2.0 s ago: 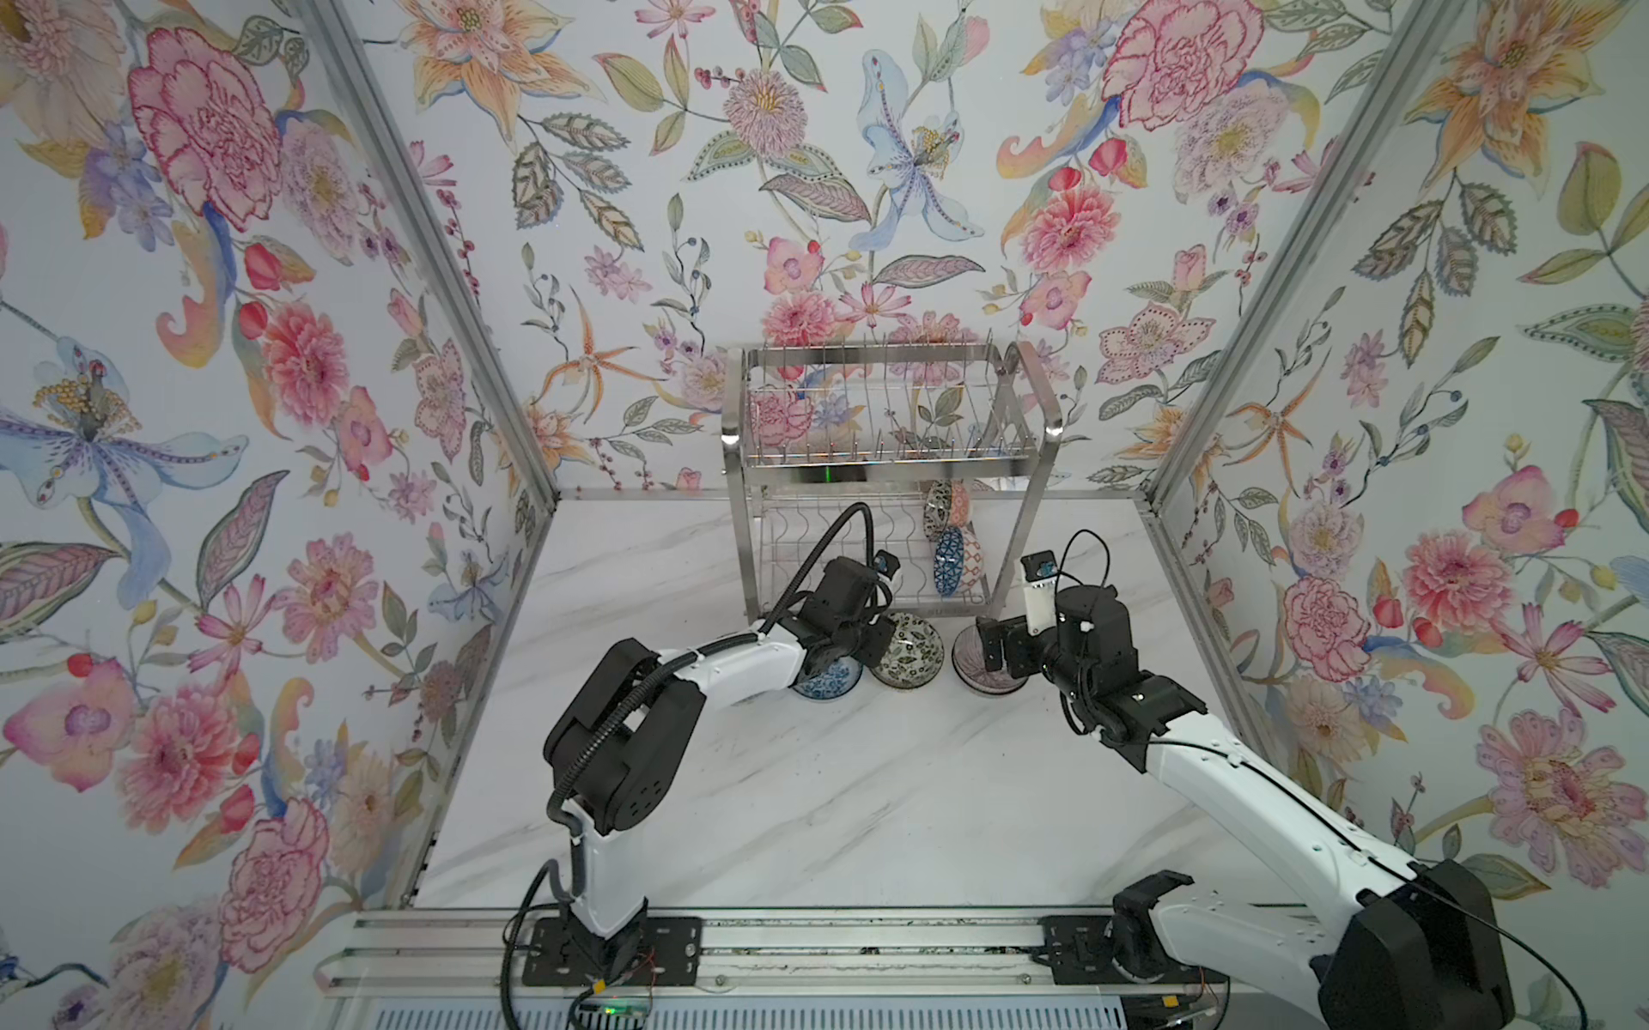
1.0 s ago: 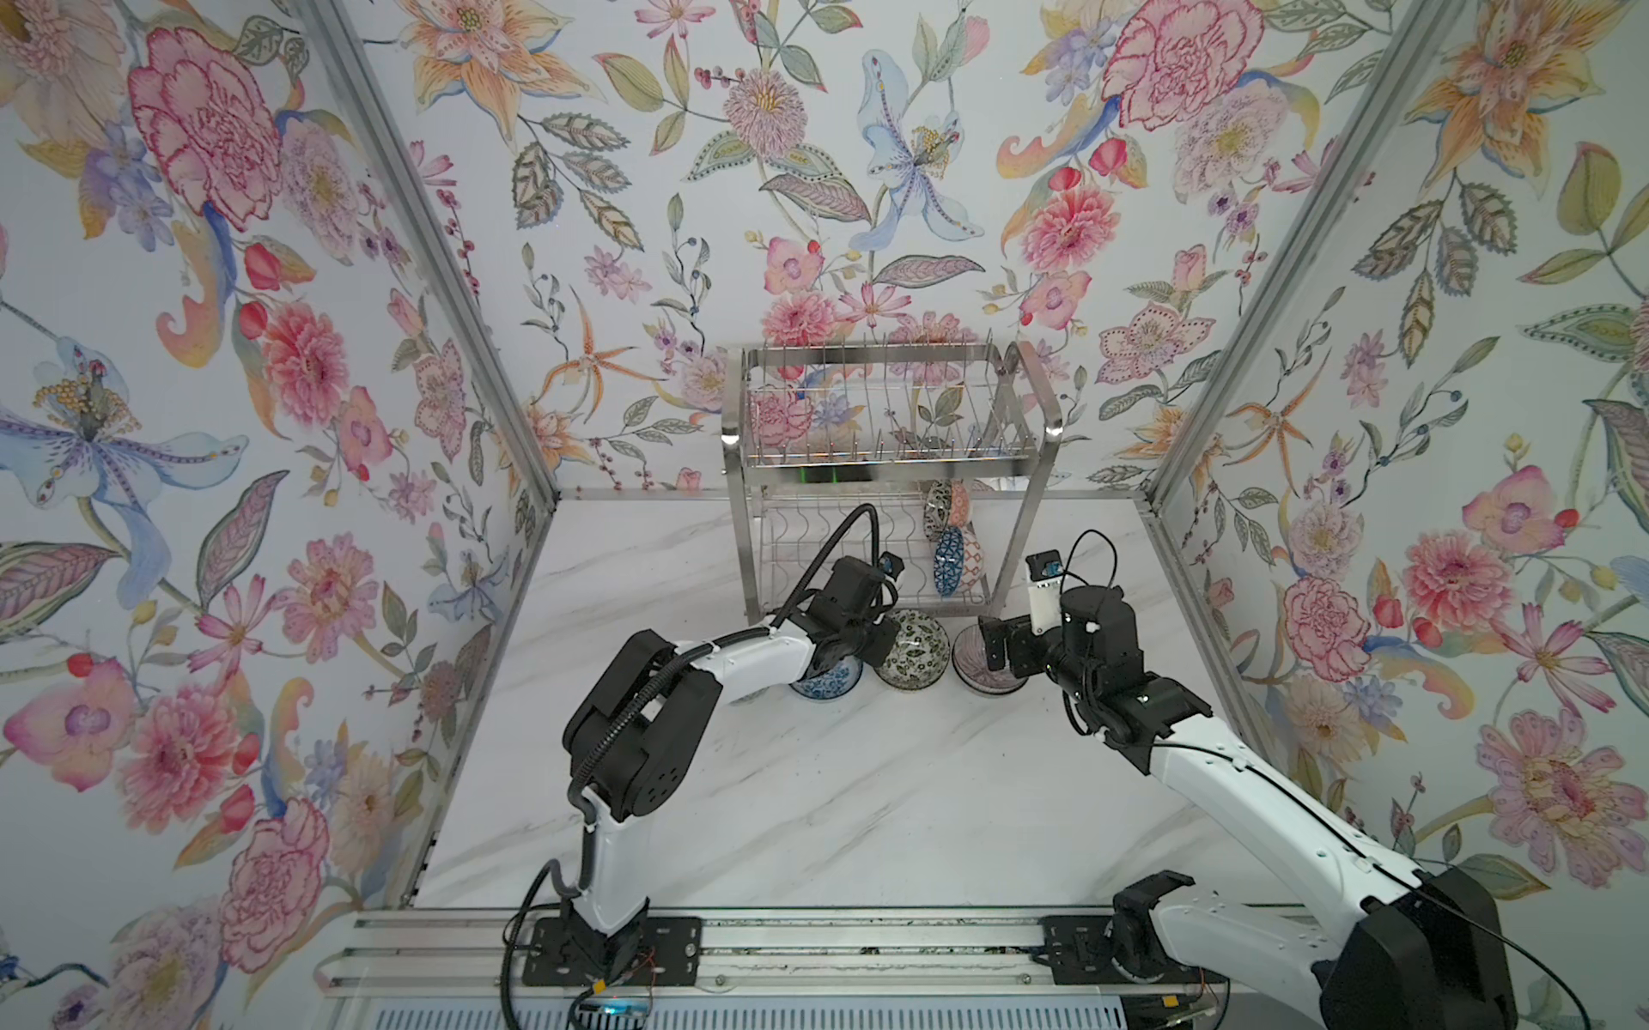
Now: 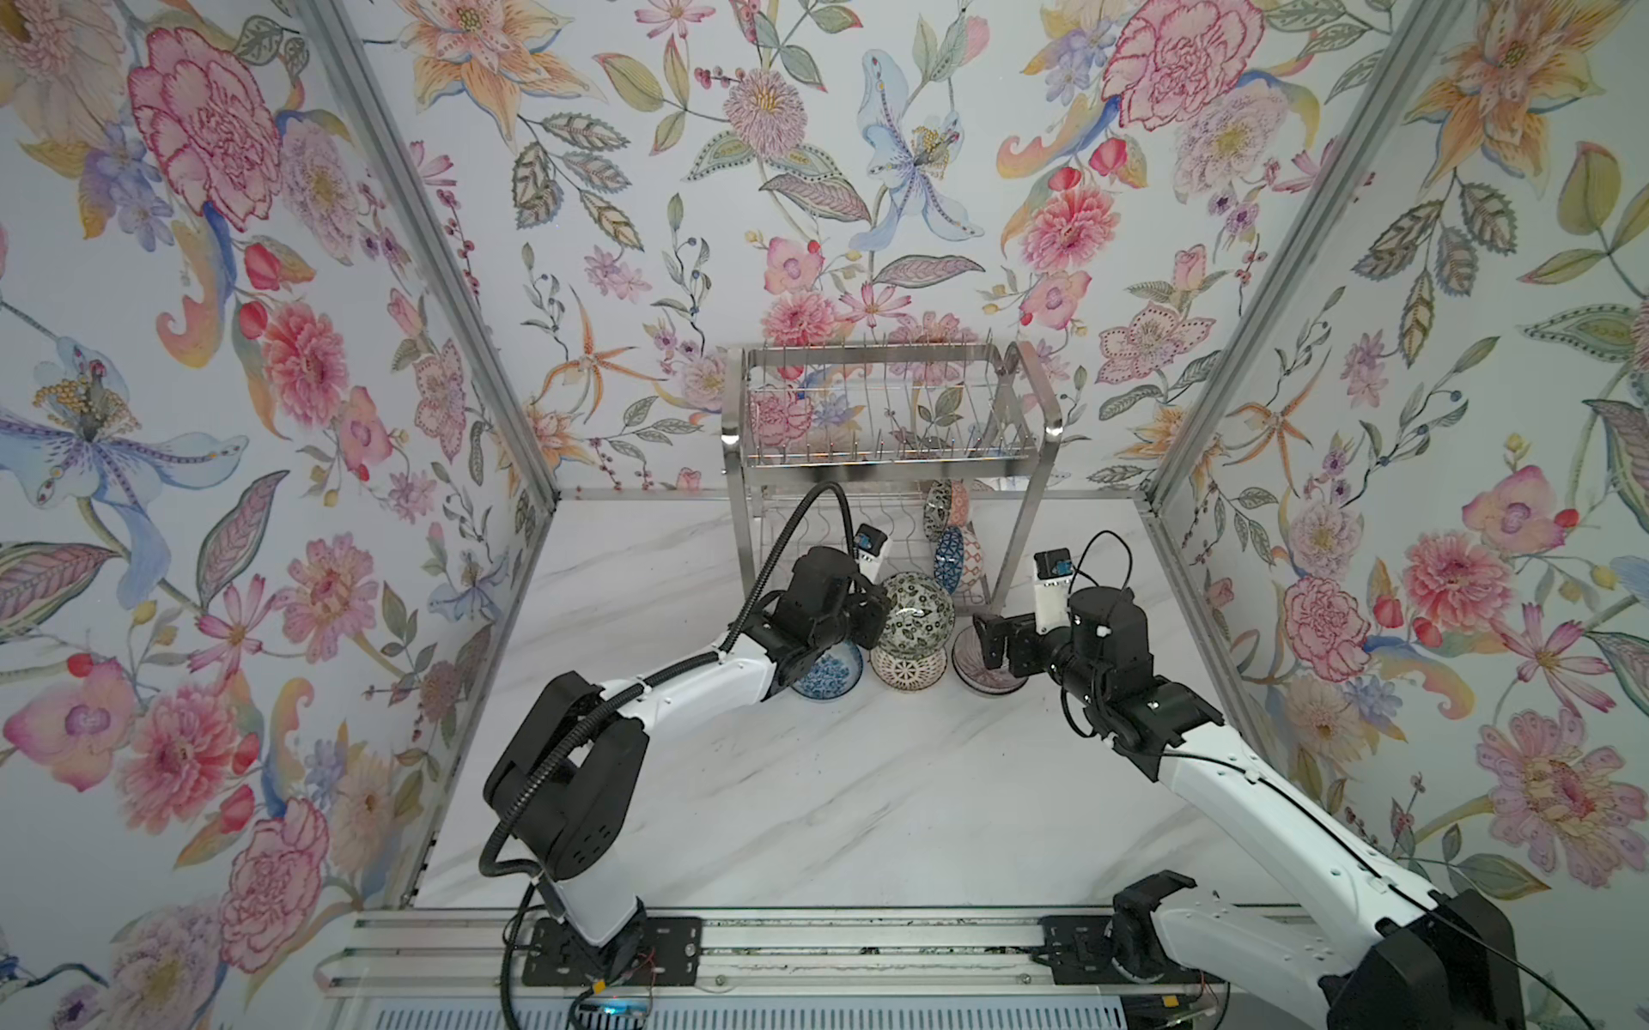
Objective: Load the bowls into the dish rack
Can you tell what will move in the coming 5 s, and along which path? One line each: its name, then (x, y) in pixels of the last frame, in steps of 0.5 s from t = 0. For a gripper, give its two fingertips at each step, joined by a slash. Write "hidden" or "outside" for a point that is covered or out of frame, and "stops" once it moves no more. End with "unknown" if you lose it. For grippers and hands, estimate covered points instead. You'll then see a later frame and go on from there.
black and white leaf-patterned bowl: (912, 615) (899, 608) (899, 605) (899, 608) (917, 600) (917, 566) (886, 556) (890, 545) (894, 536) hidden hidden
robot's left gripper: (882, 592)/(886, 594) (871, 593)/(875, 594) (875, 589)/(880, 590) (872, 591)/(882, 594) (789, 569)/(853, 592) (681, 567)/(750, 589) (684, 581)/(751, 605) stops
robot's right gripper: (975, 618)/(1040, 605) (918, 619)/(975, 615) (918, 606)/(948, 611) (919, 604)/(928, 605) (935, 599)/(945, 599) (943, 562)/(954, 562) (911, 547)/(921, 544) (901, 530)/(910, 526) (901, 511)/(909, 506) (897, 497)/(905, 492) (908, 474)/(916, 469)

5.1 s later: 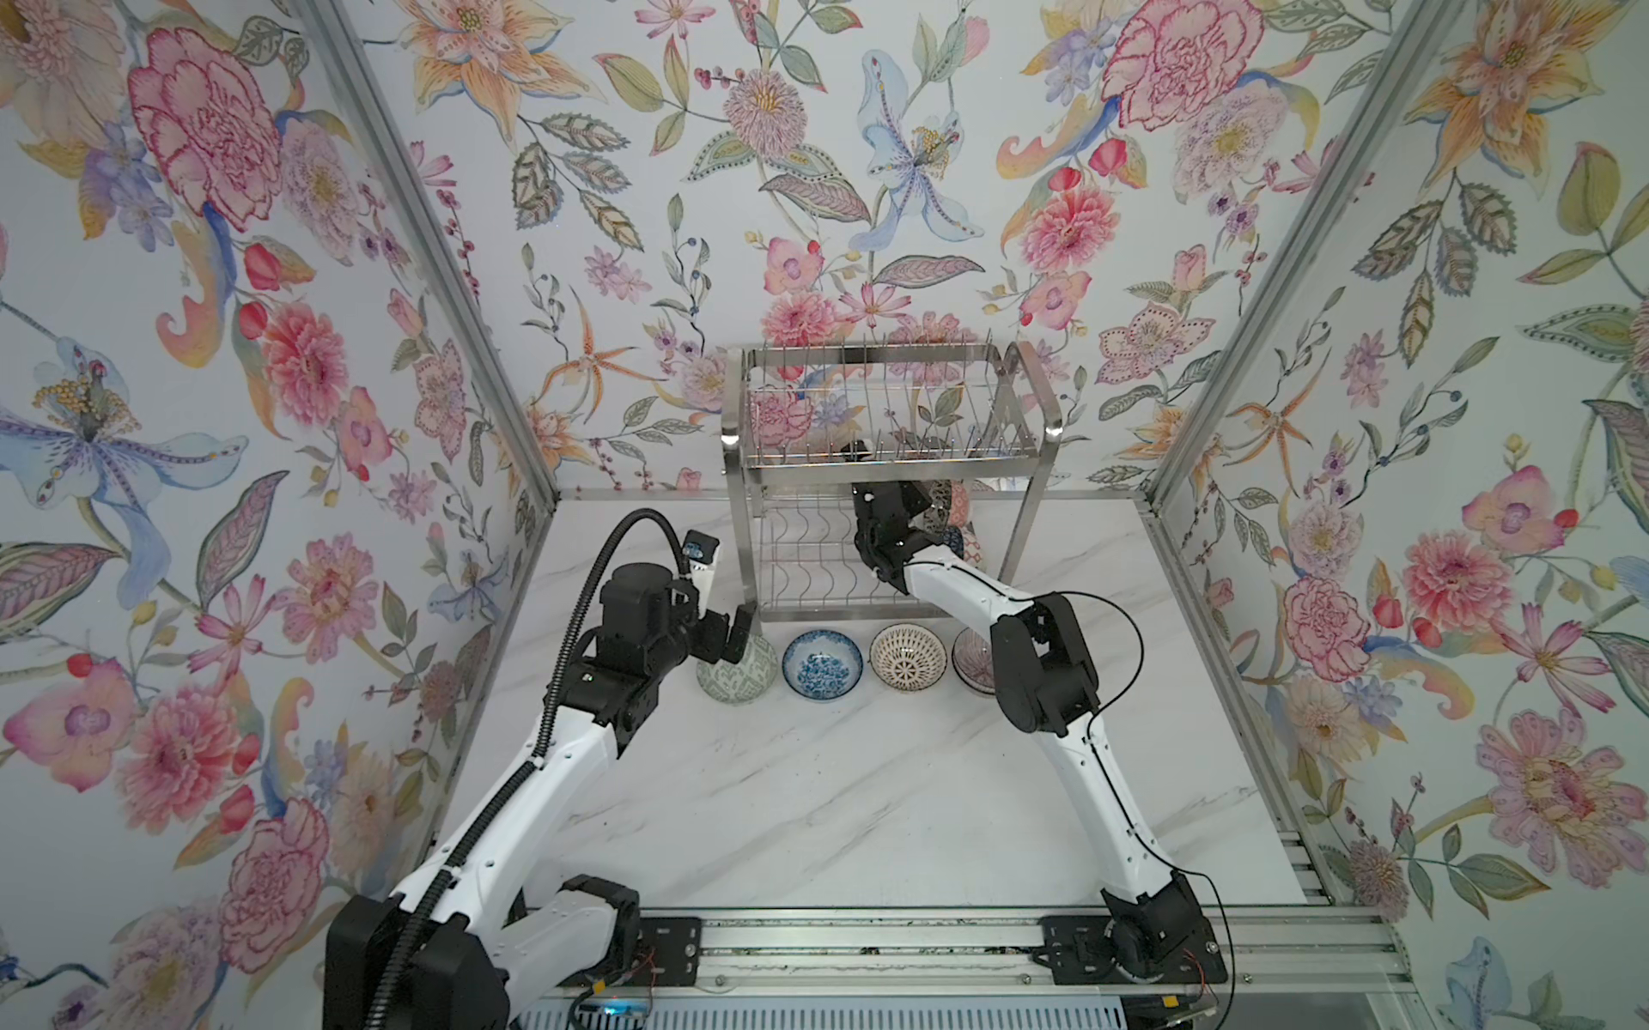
robot's left gripper: (688, 581)/(753, 606) (688, 581)/(753, 607) (689, 582)/(753, 607) (689, 582)/(753, 607) (691, 583)/(754, 608) (691, 584)/(755, 610) (691, 583)/(755, 610) (697, 583)/(760, 610) (731, 571)/(796, 605) (802, 584)/(867, 616) (886, 602)/(944, 636)
robot's right gripper: (908, 474)/(915, 469) (921, 483)/(928, 478) (914, 486)/(921, 481) (907, 491)/(919, 484) (896, 499)/(918, 485) (881, 501)/(923, 475) (878, 509)/(923, 477) (848, 565)/(893, 527) (892, 587)/(953, 551) (994, 603)/(1067, 586) (1025, 607)/(1099, 597)

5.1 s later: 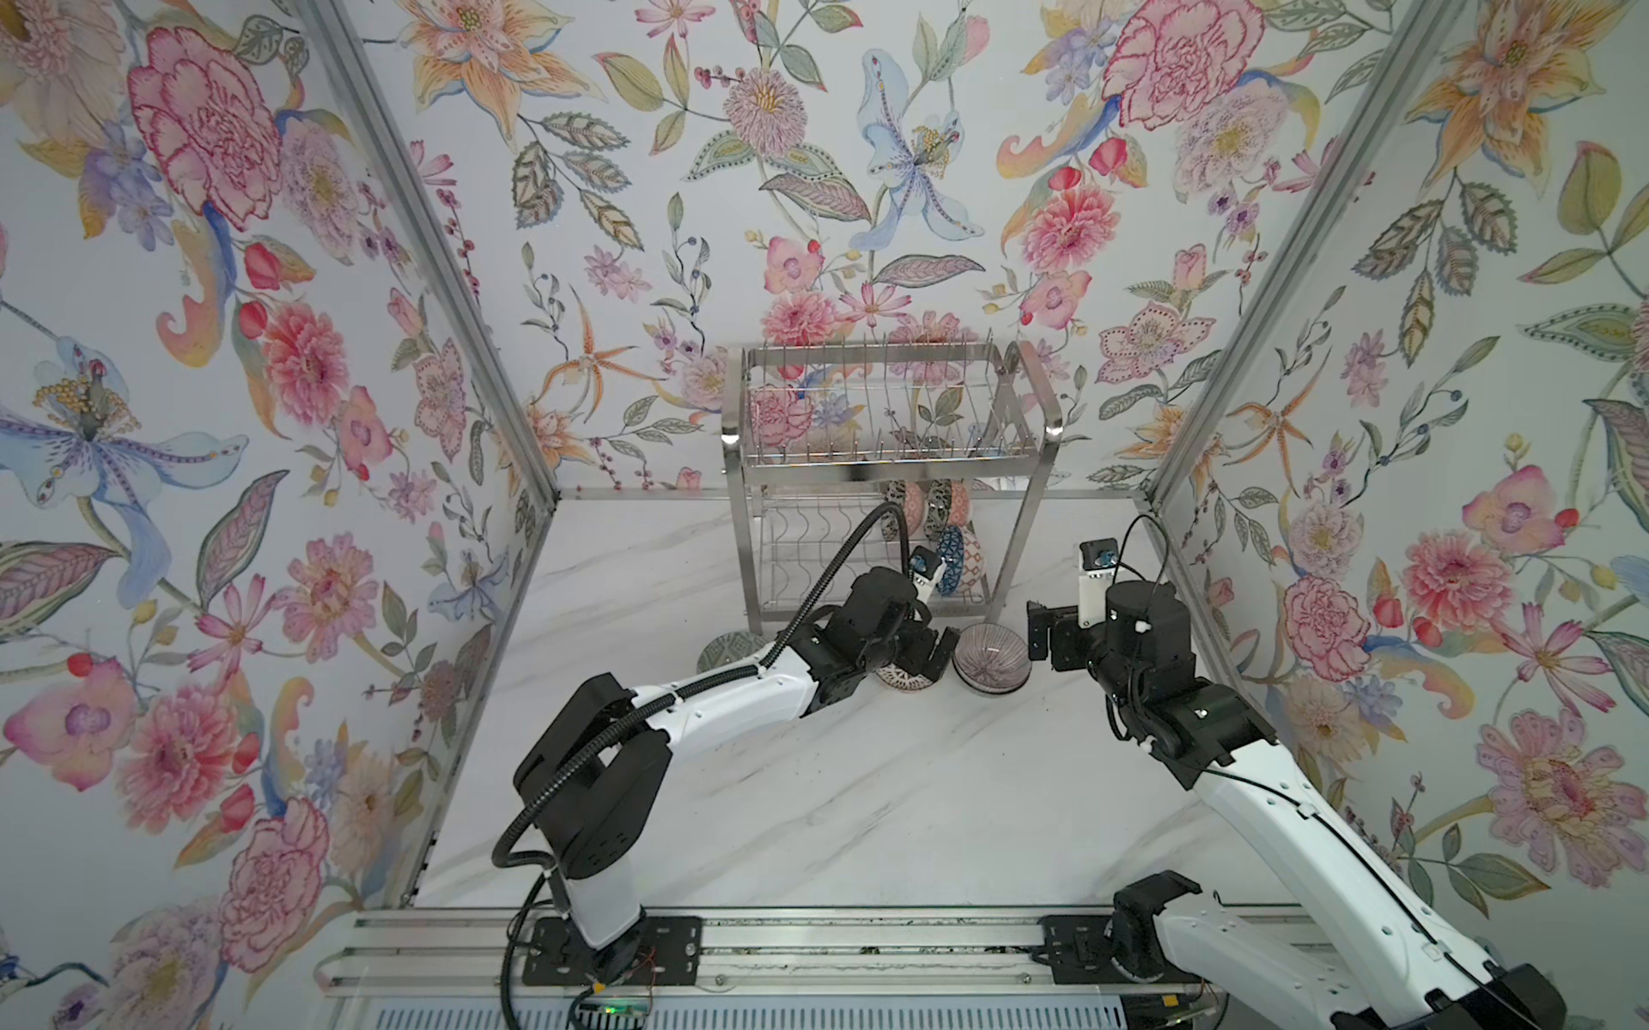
robot's left gripper: (901, 603)/(958, 637) (949, 616)/(980, 635) (961, 629)/(976, 639) (959, 634)/(968, 639) (953, 633)/(967, 642) (964, 637)/(966, 638) (963, 633)/(964, 634) (962, 626)/(964, 627) (954, 618)/(975, 633) (958, 627)/(975, 639) (964, 632)/(966, 633)

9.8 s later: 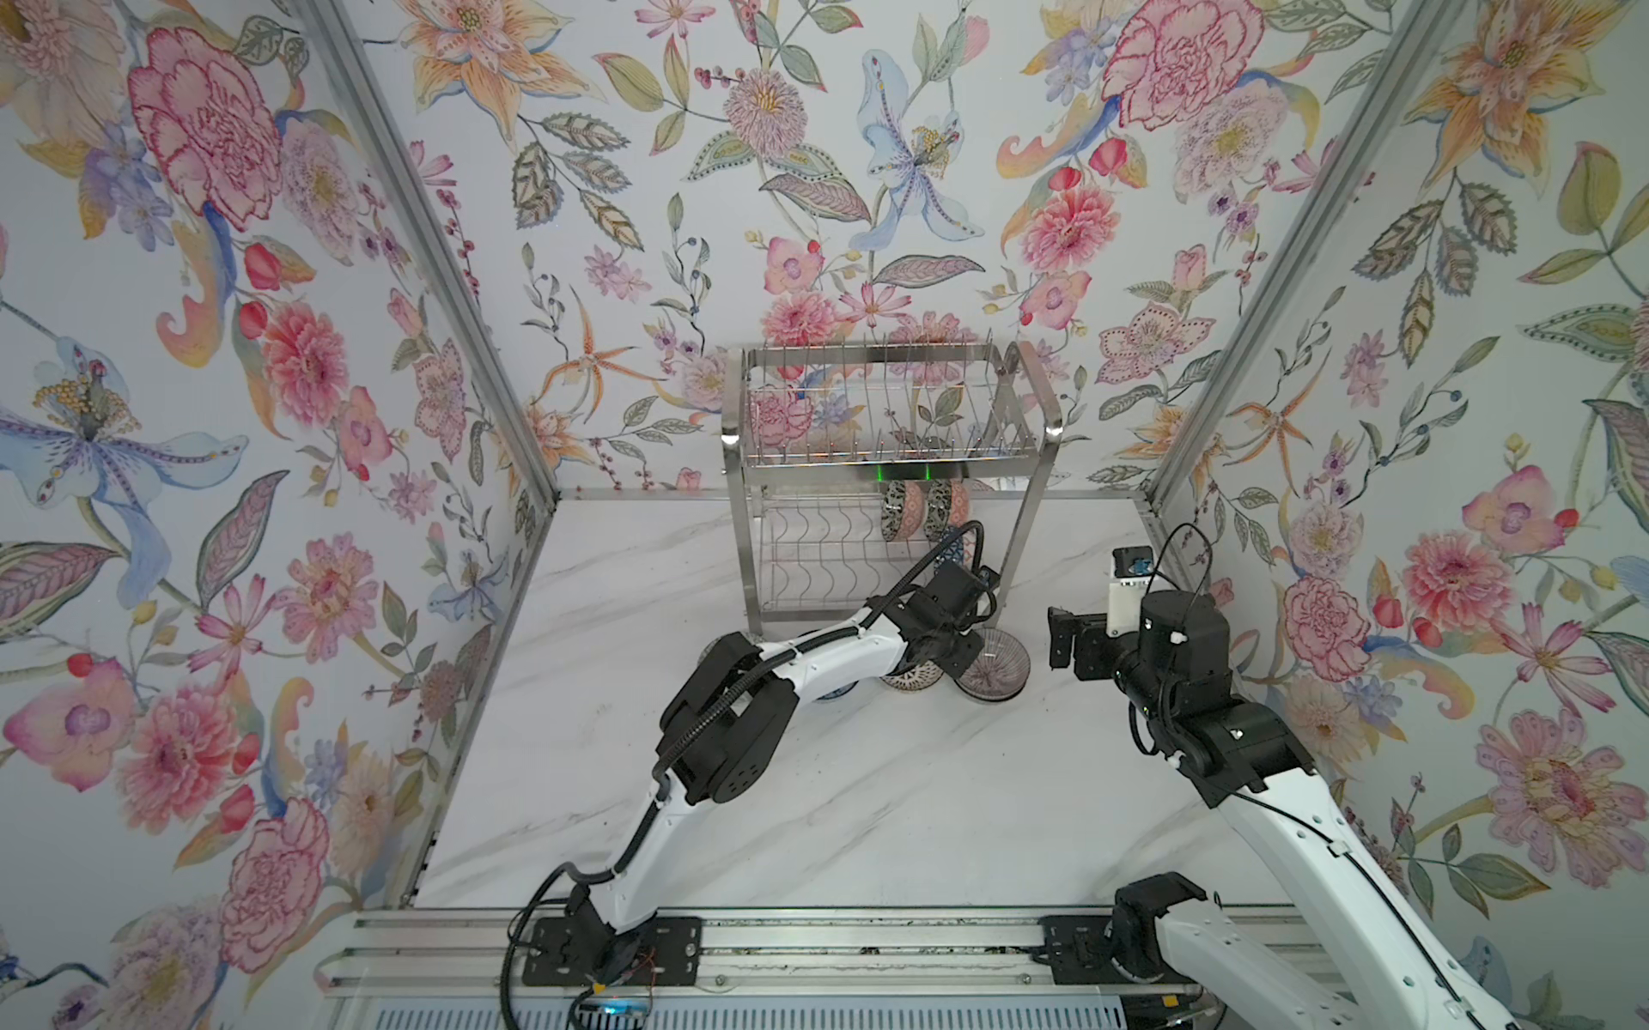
pink striped bowl: (989, 662) (989, 662) (984, 657) (984, 646) (970, 625) (930, 626) (928, 613) (922, 621) (930, 593) (938, 559) hidden
robot's left gripper: (957, 639)/(962, 642) (958, 636)/(962, 639) (958, 626)/(961, 629) (958, 617)/(960, 619) (947, 586)/(950, 588) (898, 601)/(901, 602) (890, 591)/(893, 593) (876, 592)/(898, 601) (716, 551)/(785, 573) (653, 585)/(722, 602) (653, 583)/(722, 600)
robot's right gripper: (1051, 612)/(1128, 607) (1051, 612)/(1128, 607) (1051, 612)/(1128, 607) (1052, 612)/(1129, 607) (1041, 612)/(1116, 610) (956, 614)/(1015, 620) (930, 620)/(965, 628) (947, 625)/(950, 625) (962, 587)/(966, 587) (952, 560)/(955, 558) (934, 532)/(936, 530)

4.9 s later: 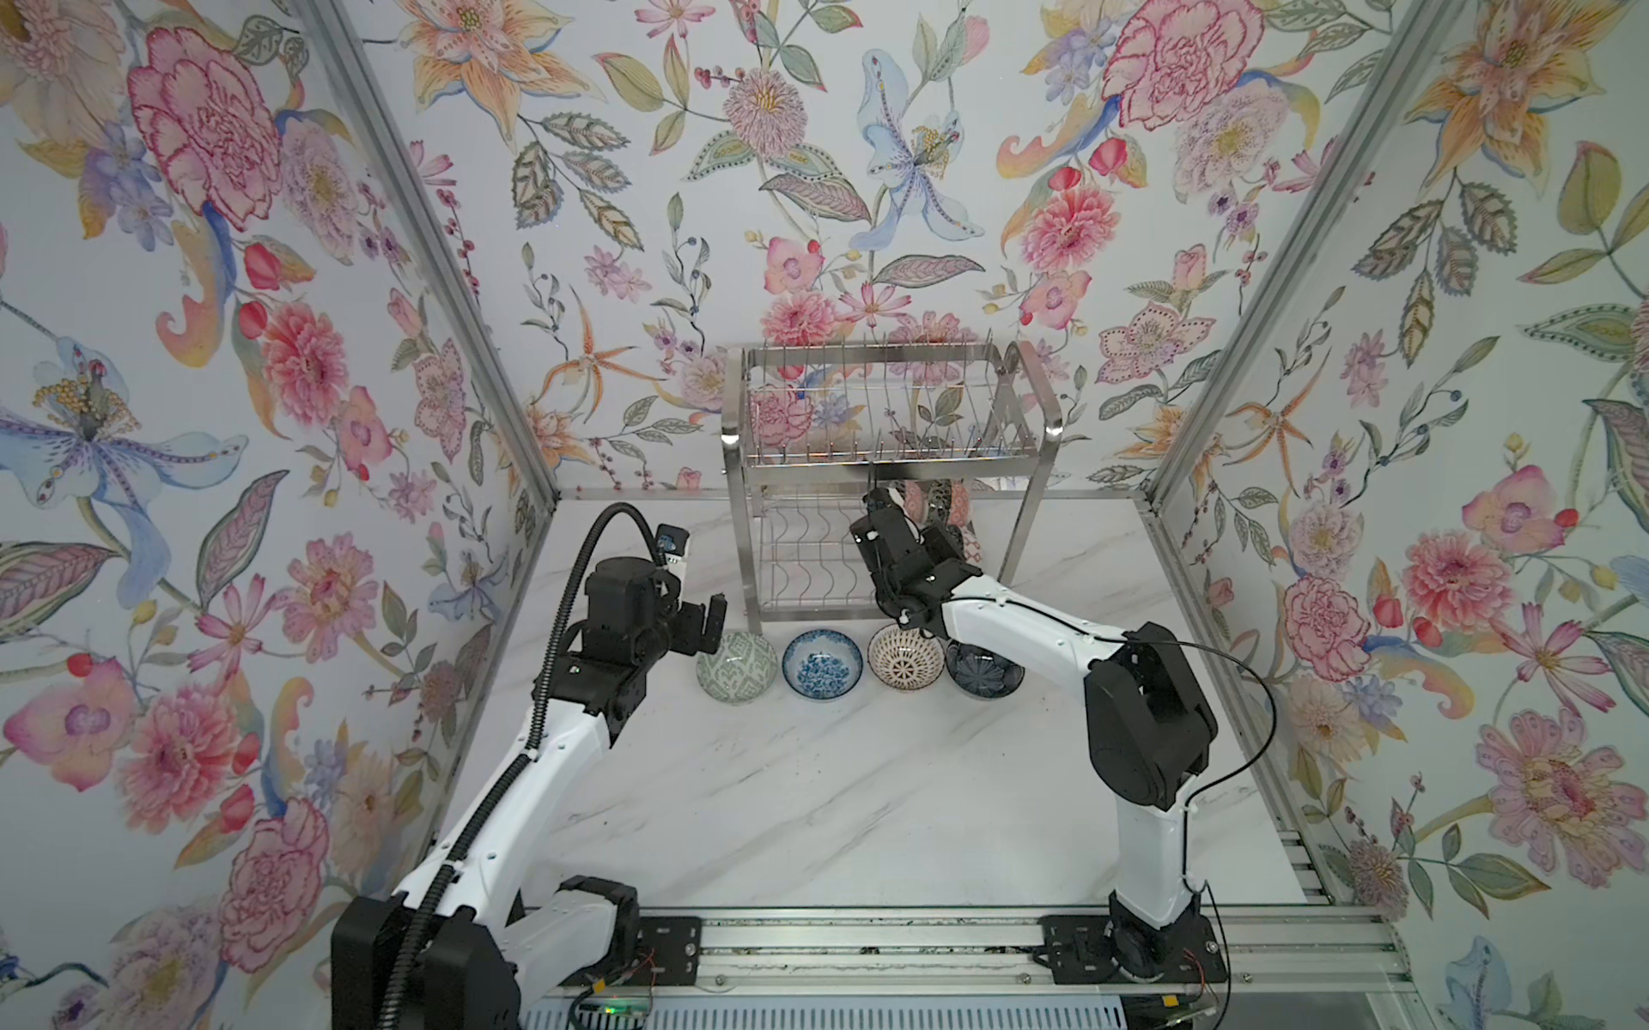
robot's left gripper: (652, 582)/(721, 599) (658, 581)/(726, 599) (659, 579)/(728, 598) (661, 579)/(728, 598) (661, 579)/(729, 598) (650, 587)/(721, 601) (667, 641)/(736, 647) (656, 677)/(722, 674) (680, 685)/(731, 683) (702, 669)/(720, 668) (698, 662)/(701, 661)
robot's right gripper: (937, 537)/(940, 535) (927, 520)/(928, 519) (930, 530)/(932, 528) (917, 541)/(928, 531) (900, 547)/(952, 518) (901, 612)/(966, 584) (958, 542)/(1030, 529) (970, 573)/(1040, 563) stops

